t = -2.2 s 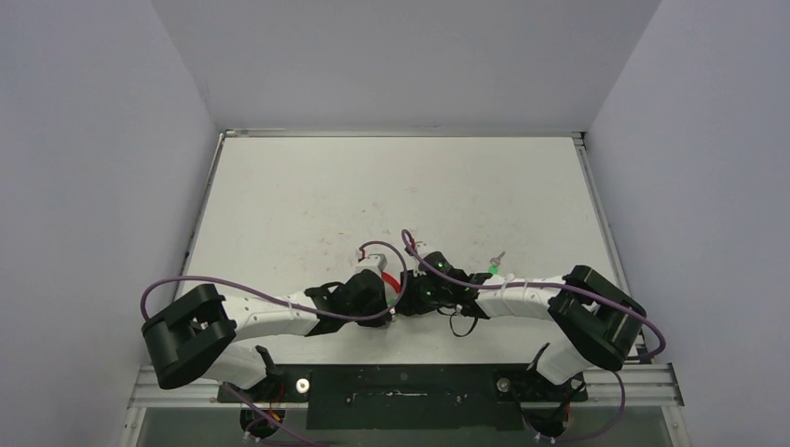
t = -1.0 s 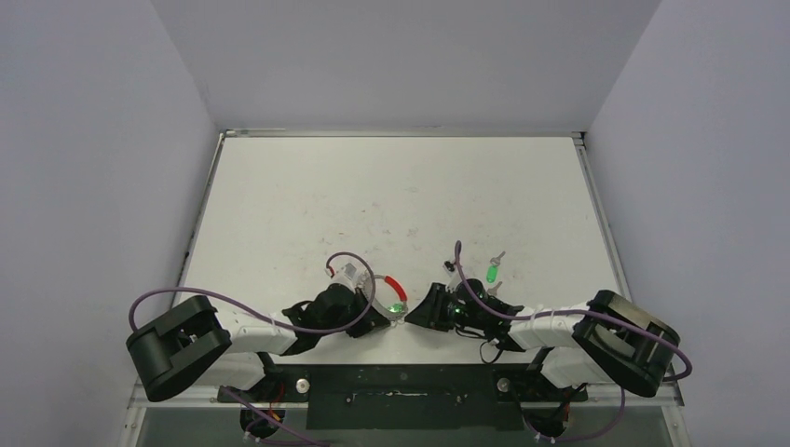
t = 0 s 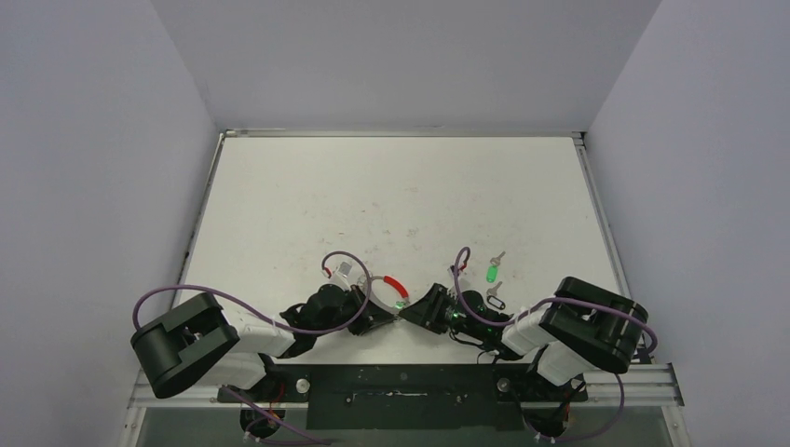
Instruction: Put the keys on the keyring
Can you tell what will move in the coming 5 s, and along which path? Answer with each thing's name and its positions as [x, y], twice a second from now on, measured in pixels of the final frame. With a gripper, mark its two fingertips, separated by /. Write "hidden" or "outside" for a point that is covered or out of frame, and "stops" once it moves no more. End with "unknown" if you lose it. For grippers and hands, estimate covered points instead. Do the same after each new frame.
large metal keyring with red sleeve: [384, 294] [384, 294] [380, 295] [373, 308] [388, 293] hidden hidden hidden [410, 312] [404, 316] [398, 320]
key with blue tag: hidden hidden hidden [341, 330] [369, 315] [432, 307] [458, 306] [433, 305] [417, 304] hidden hidden
robot's left gripper: [392, 316]/[393, 315] [392, 316]/[393, 315] [391, 317]/[392, 316] [380, 315]/[393, 304] [360, 305]/[378, 296] [350, 298]/[372, 293] [348, 297]/[369, 294] [357, 289]/[373, 295] [373, 280]/[382, 295] [389, 285]/[394, 301] [395, 290]/[398, 298]
robot's right gripper: [400, 313]/[406, 316] [396, 316]/[400, 319] [394, 317]/[394, 318] [389, 326]/[391, 327] [400, 306]/[402, 305] [441, 273]/[443, 271] [424, 274]/[426, 271] [418, 284]/[420, 281] [407, 292]/[408, 289] [398, 295]/[399, 292] [397, 296]/[398, 293]

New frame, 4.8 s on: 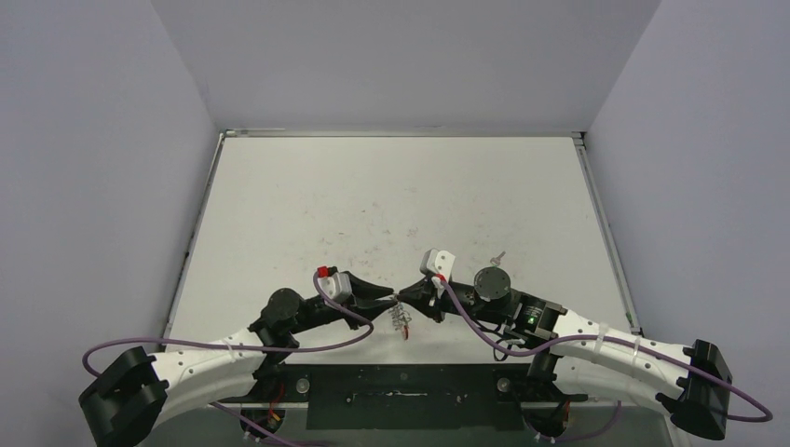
large metal keyring with red sleeve: [400, 319] [398, 321] [398, 319] [393, 318] [390, 323] [396, 338] stops
key with green tag: hidden hidden [406, 328] hidden hidden [416, 337] [418, 345] stops
robot's left gripper: [394, 290]/[397, 299] [399, 293]/[400, 298] [399, 296]/[400, 299] [389, 299]/[390, 302] [381, 301]/[381, 303] [380, 299]/[381, 302] [386, 299]/[392, 313] [366, 317]/[380, 323] [364, 325]/[373, 325] [369, 304]/[371, 304] [372, 287]/[381, 289]
robot's right gripper: [397, 296]/[398, 293] [396, 295]/[397, 292] [394, 303]/[402, 281] [403, 288]/[428, 253] [422, 270]/[457, 253] [470, 263]/[504, 268] [456, 280]/[488, 283] [426, 318]/[448, 315] [424, 326]/[437, 325] [420, 332]/[424, 332] [410, 319]/[420, 317]

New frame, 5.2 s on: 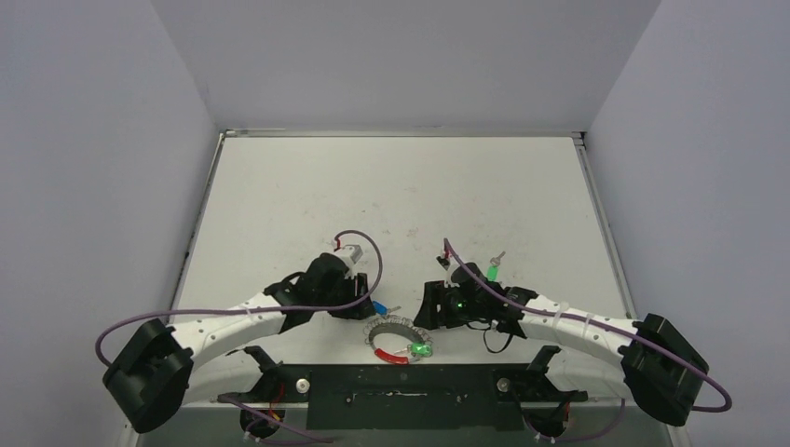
large metal keyring with red sleeve: [396, 338] [396, 338] [401, 326] [402, 321] stops
key with blue tag: [384, 309] [384, 309] [398, 294] [404, 289] [404, 289] [404, 289] [404, 289] [404, 289] [404, 289] [404, 289] hidden
key with green tag: [417, 351] [417, 351] [415, 347] [415, 344] [409, 343] [406, 343] [405, 344] [404, 345] [400, 345] stops
robot's left gripper: [359, 309]/[374, 311] [359, 346]/[367, 347] [375, 318]/[378, 318] [366, 297]/[379, 299] [361, 313]/[373, 315] [364, 312]/[376, 314] [370, 310]/[379, 315] [381, 304]/[388, 313] [384, 309]/[392, 318] [381, 308]/[388, 318] [377, 309]/[384, 319]
robot's right gripper: [415, 324]/[433, 320] [422, 346]/[432, 344] [417, 344]/[423, 343] [417, 336]/[432, 332] [414, 347]/[422, 345] [382, 337]/[392, 332] [415, 322]/[425, 316] [427, 343]/[435, 340] [407, 338]/[413, 335] [400, 329]/[411, 320] [407, 335]/[414, 314]

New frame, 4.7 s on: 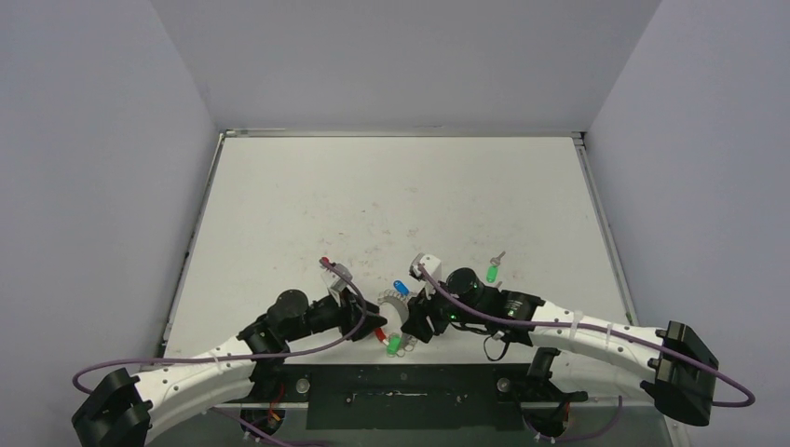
key with green tag: [394, 345] [394, 345] [394, 345] [394, 345] [393, 345] [393, 346] hidden hidden hidden hidden [402, 325]
robot's left gripper: [379, 308]/[386, 318] [375, 310]/[382, 321] [363, 316]/[373, 322] [360, 320]/[369, 323] [368, 307]/[375, 309] [366, 300]/[379, 305] [358, 299]/[373, 305] [355, 304]/[370, 309] stops
robot's right gripper: [402, 328]/[413, 312] [408, 333]/[413, 313] [403, 337]/[412, 322] [402, 332]/[410, 324] [394, 332]/[403, 323] [388, 360]/[400, 342] [391, 361]/[402, 345] [391, 356]/[402, 343] [398, 350]/[404, 344] [411, 347]/[413, 345] [414, 335]/[416, 333]

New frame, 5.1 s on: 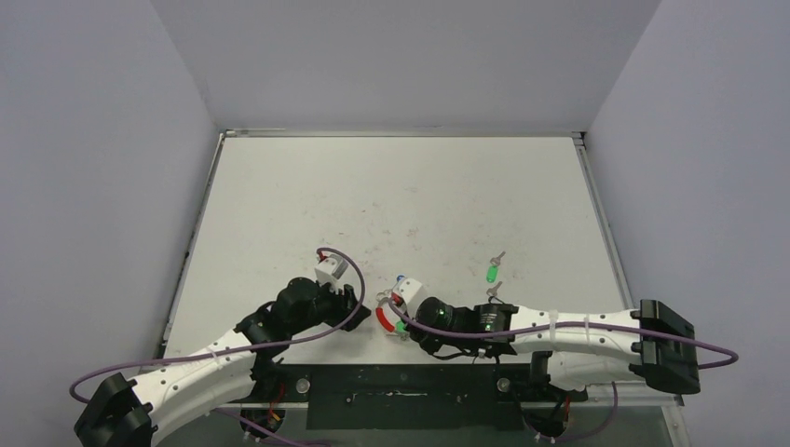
large metal keyring with red sleeve: [396, 314] [397, 322] [397, 330] [397, 333] [397, 335] [397, 337] [400, 340] [401, 335] stops
key with blue tag: [404, 284] [405, 298] [406, 311] [402, 317] [397, 319] [392, 322] [386, 334] [390, 329] stops
robot's left gripper: [355, 303]/[369, 310] [370, 297]/[379, 309] [387, 308]/[392, 325] [387, 304]/[390, 318] [390, 309]/[392, 320] [393, 312]/[394, 322] [393, 316]/[394, 319] stops
robot's right gripper: [412, 336]/[413, 334] [410, 334]/[411, 331] [402, 322]/[402, 319] [398, 320]/[399, 317] [395, 321]/[395, 318] [395, 322]/[395, 319] [396, 322]/[396, 319] [402, 325]/[406, 298] [401, 322]/[403, 300] [397, 316]/[398, 303] [395, 313]/[395, 306]

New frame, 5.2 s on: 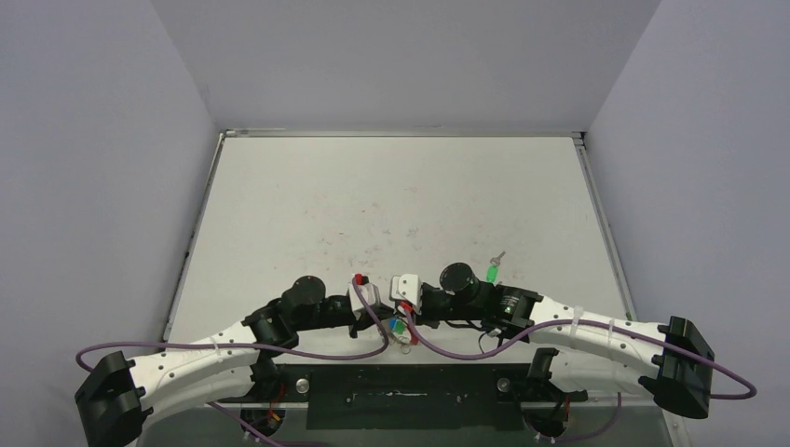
key with blue tag: [394, 327] [391, 327] [391, 325] [393, 327] [387, 318] [381, 324] [379, 330] stops

